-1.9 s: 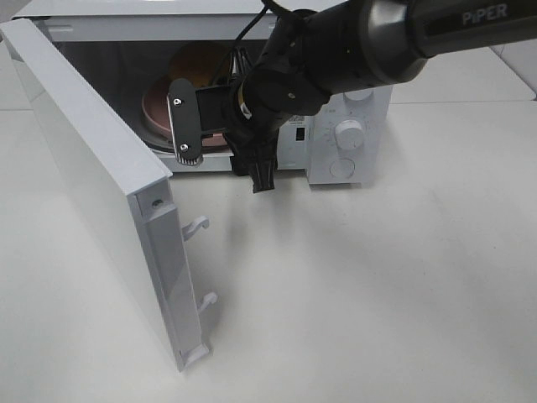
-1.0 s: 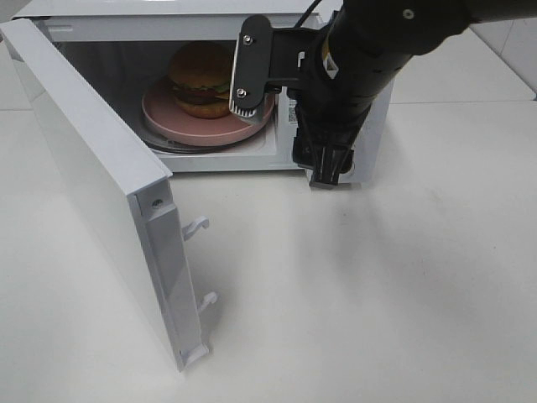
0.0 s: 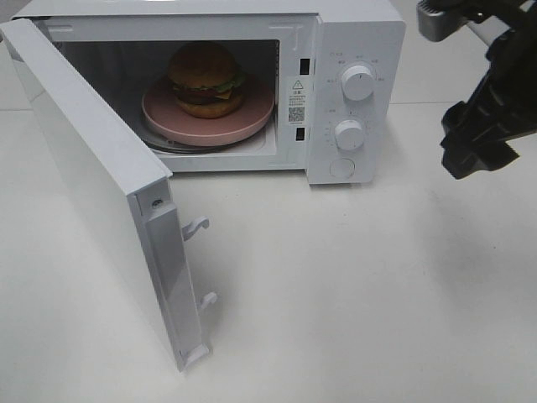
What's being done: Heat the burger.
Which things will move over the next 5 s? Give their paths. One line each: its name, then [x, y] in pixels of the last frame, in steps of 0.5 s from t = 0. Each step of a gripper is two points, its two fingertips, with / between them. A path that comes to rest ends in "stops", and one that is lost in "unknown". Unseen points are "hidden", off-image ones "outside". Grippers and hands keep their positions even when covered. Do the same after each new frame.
right gripper: [448, 123]/[492, 54] [498, 126]/[535, 64] outside outside outside outside outside outside outside outside outside

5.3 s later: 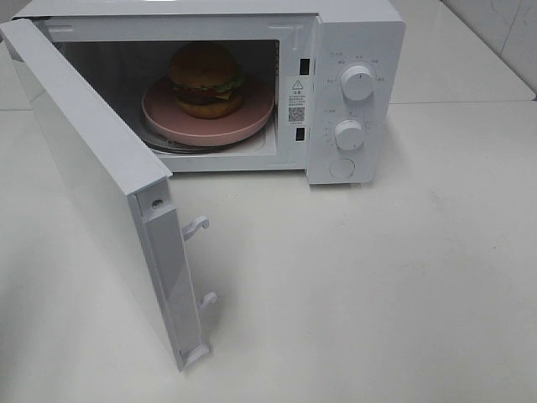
white microwave door: [101, 176] [101, 176] [101, 176] [101, 176] [131, 160] [156, 139] [165, 121] [174, 105] stops
left gripper: outside outside outside [15, 118]/[18, 128] [54, 120]/[58, 130] [113, 117]/[117, 126] [166, 109]/[171, 117] [218, 101]/[223, 109] [254, 96]/[259, 103] [299, 102]/[309, 111] [333, 131]/[349, 141]

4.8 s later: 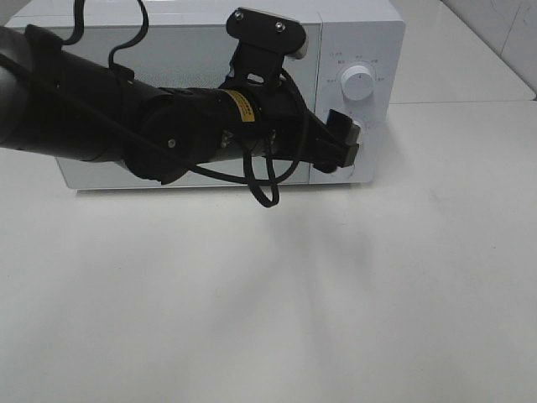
left gripper: [336, 116]/[352, 126] [330, 153]/[344, 163] [257, 174]/[272, 185] outside outside outside outside outside outside outside outside

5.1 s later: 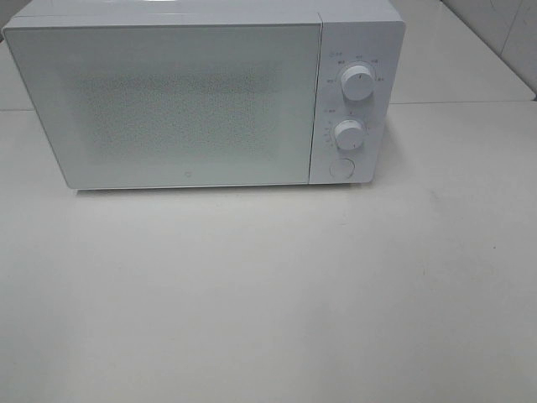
right gripper: outside outside outside outside [507, 66]/[535, 61] [476, 92]/[535, 91] [420, 126]/[514, 124] [362, 135]/[457, 131] [330, 133]/[417, 129] [320, 124]/[398, 121] [316, 133]/[389, 128]

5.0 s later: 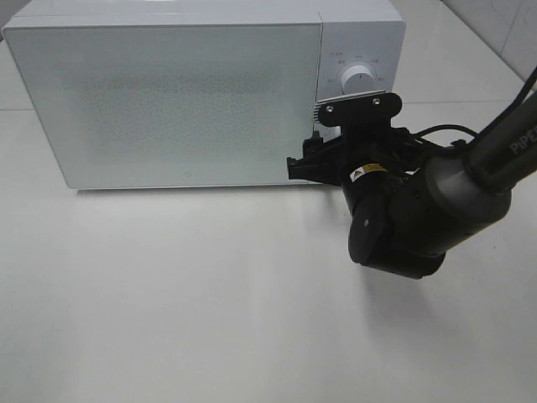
right gripper: [316, 133]/[389, 128] [322, 134]/[392, 129] [320, 135]/[388, 130] [332, 132]/[364, 130] [333, 131]/[364, 133] [337, 127]/[361, 140] [343, 122]/[355, 148] [349, 120]/[347, 149] [349, 120]/[347, 149] [347, 120]/[345, 151] [333, 114]/[332, 163]

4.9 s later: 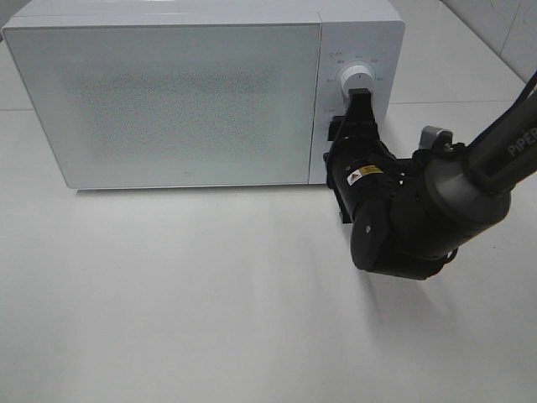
right gripper: [339, 118]/[337, 160] [307, 101]/[312, 175] [274, 132]/[312, 185] [271, 139]/[326, 150] [322, 142]/[373, 115] [419, 160]/[455, 127] [517, 178]/[535, 139] outside outside outside outside

